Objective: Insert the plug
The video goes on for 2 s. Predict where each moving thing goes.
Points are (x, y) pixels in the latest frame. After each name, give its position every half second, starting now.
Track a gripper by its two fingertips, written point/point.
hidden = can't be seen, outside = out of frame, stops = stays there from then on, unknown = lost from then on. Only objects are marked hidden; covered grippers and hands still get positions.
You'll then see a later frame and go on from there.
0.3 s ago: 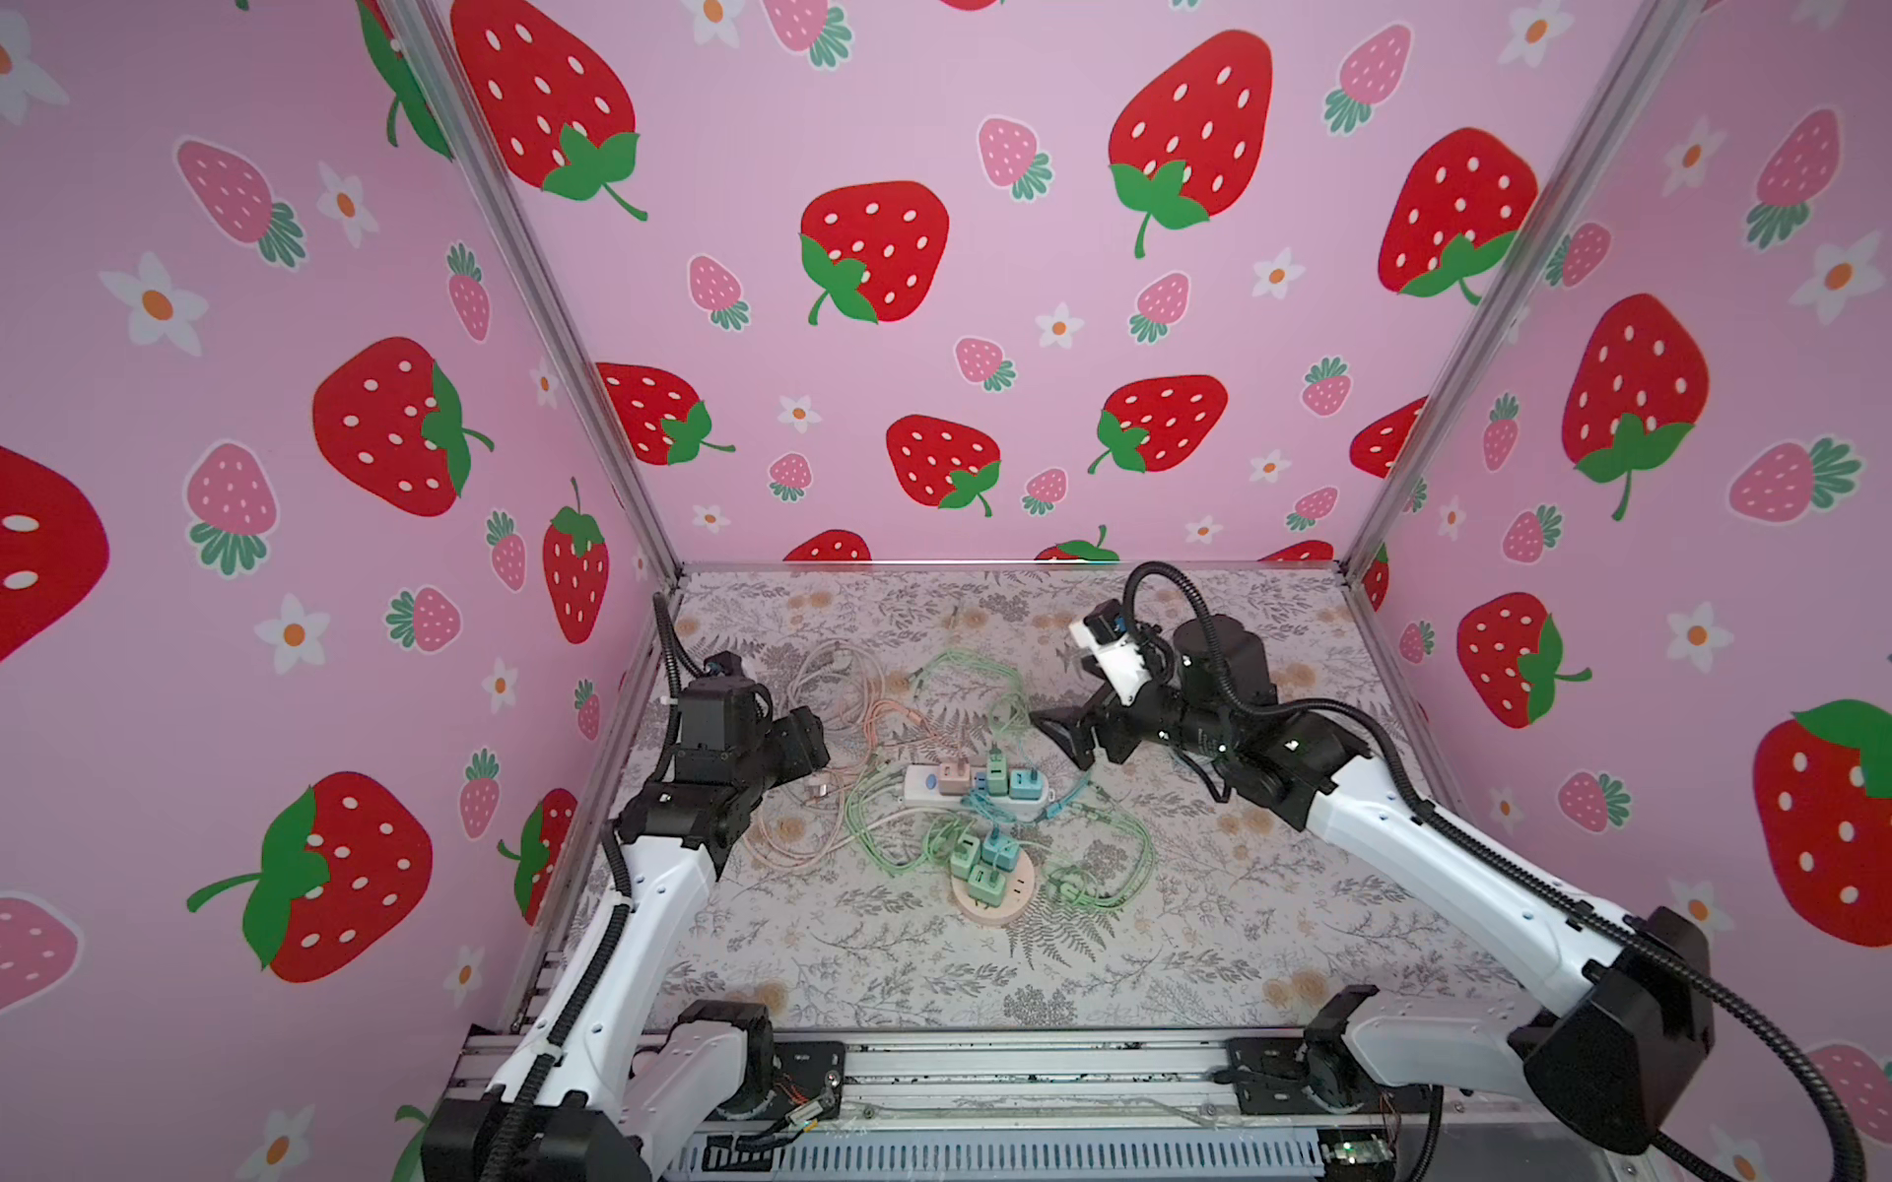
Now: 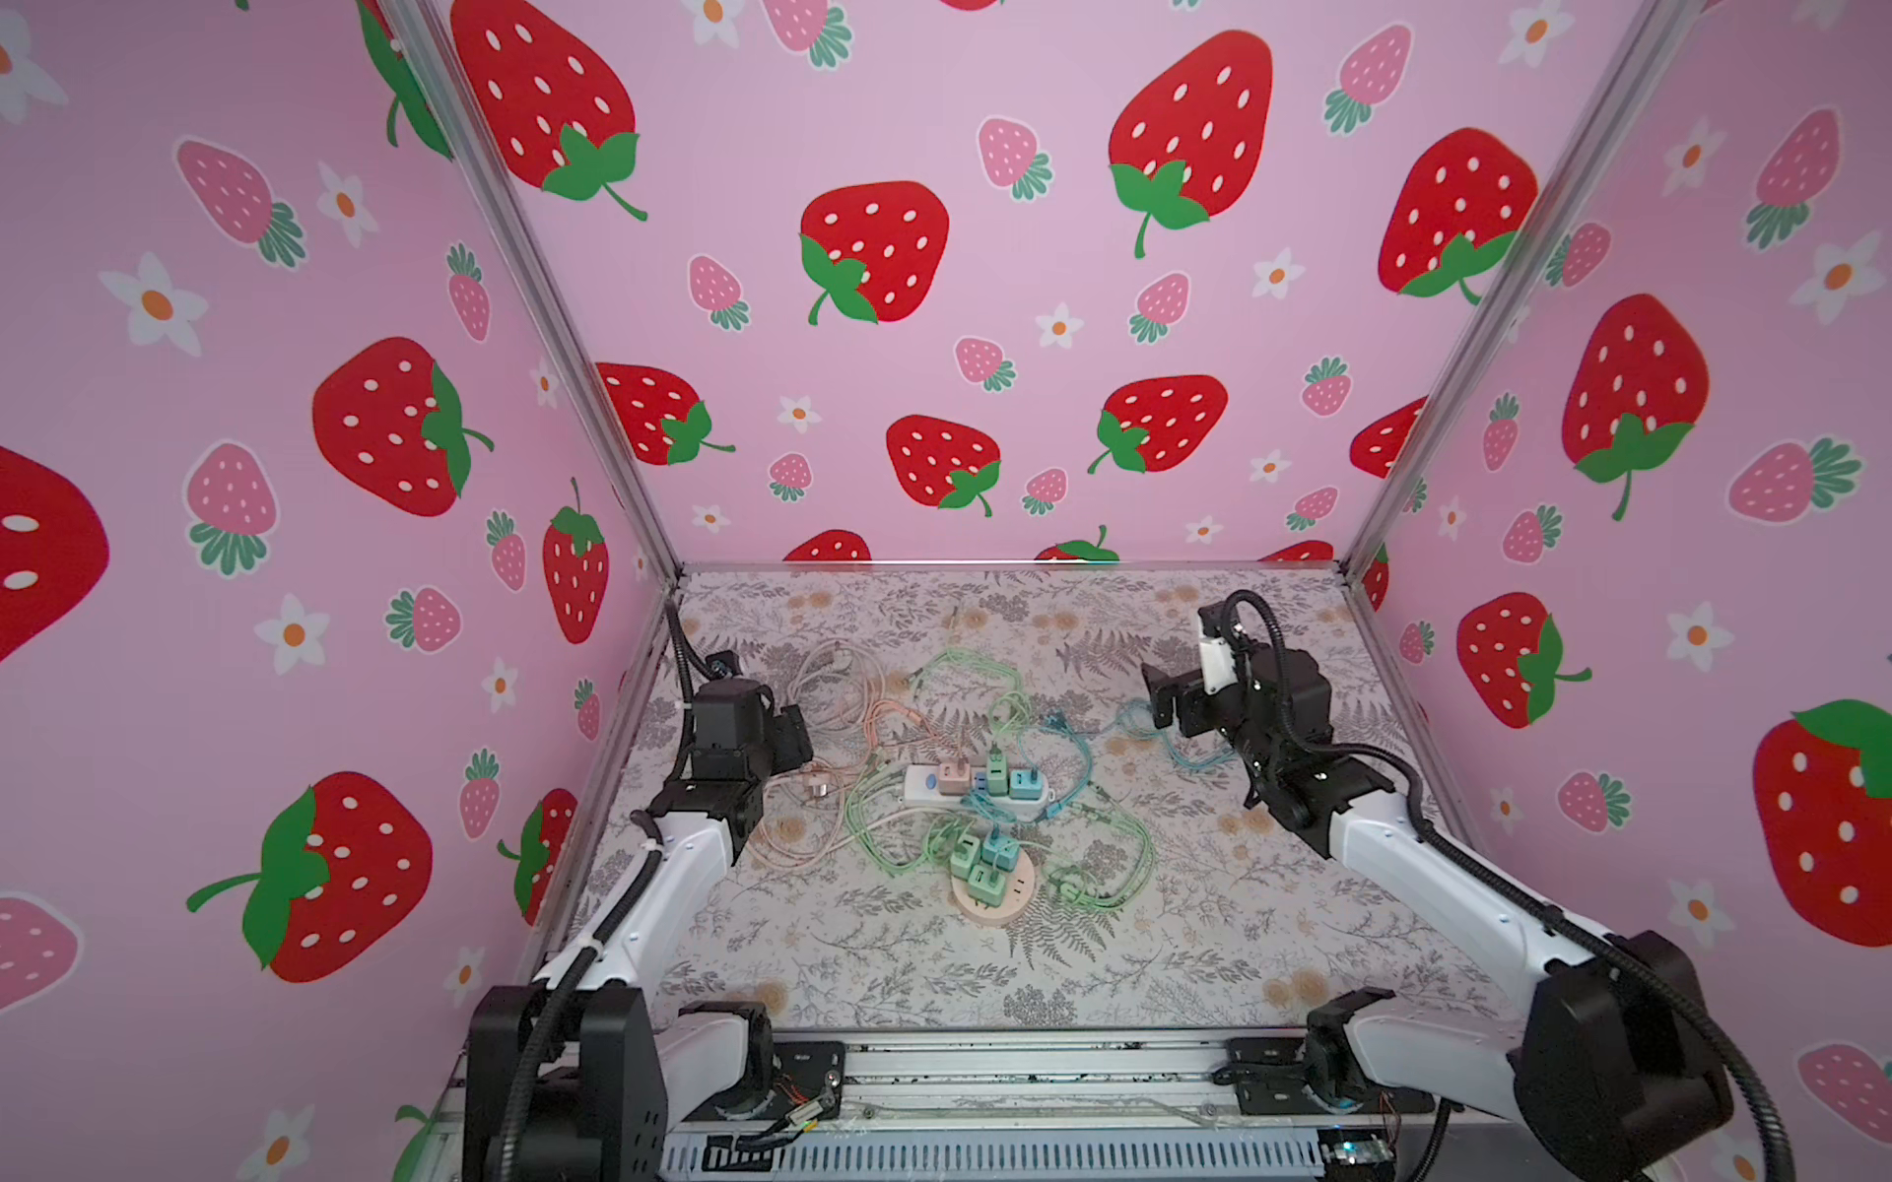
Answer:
robot's right gripper: (1144, 665)/(1214, 647) (1256, 710)/(1329, 719) stops

